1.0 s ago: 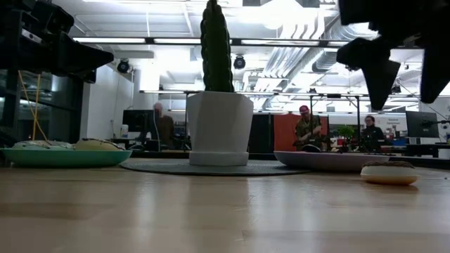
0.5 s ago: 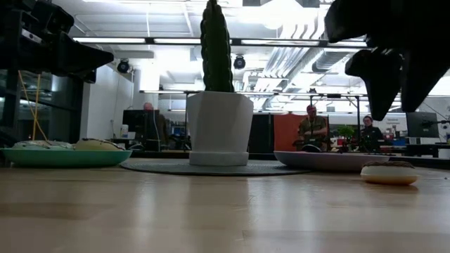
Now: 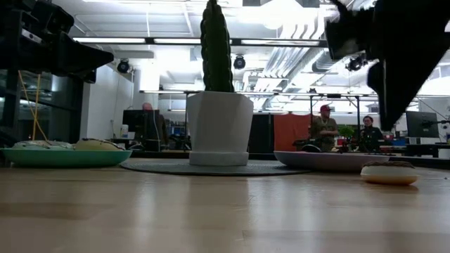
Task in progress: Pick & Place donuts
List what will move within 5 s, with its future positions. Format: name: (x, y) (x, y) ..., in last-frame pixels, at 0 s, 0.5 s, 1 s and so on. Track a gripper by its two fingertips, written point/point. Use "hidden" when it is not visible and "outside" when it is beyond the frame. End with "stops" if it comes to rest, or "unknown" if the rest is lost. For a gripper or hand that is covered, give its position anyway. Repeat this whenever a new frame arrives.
chocolate-topped donut: (389, 173) (389, 173) (389, 173) (389, 173) (389, 173) (389, 172) (390, 172) (349, 124) (338, 110) (340, 126) (341, 145)
robot's right gripper: (393, 119)/(385, 130) (395, 149)/(396, 157) (392, 179)/(392, 179) (390, 188)/(391, 185) (388, 189)/(389, 186) (388, 189)/(389, 186) (388, 186)/(389, 183) (345, 125)/(350, 138) (333, 112)/(339, 120) (337, 127)/(344, 127) (341, 148)/(346, 145)

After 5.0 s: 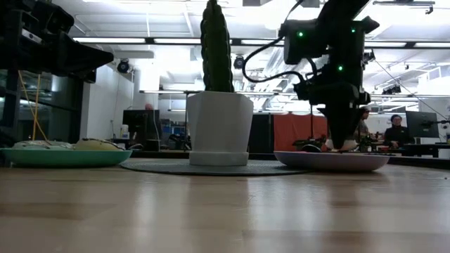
robot's right gripper: (341, 148)/(346, 145) (343, 156)/(347, 152) (342, 169)/(346, 164) (341, 161)/(344, 157) (341, 129)/(345, 133) (377, 78)/(369, 86) (392, 71)/(387, 78) (375, 40)/(375, 41) (369, 18)/(369, 18) (367, 47)/(367, 47) (358, 62)/(358, 62)

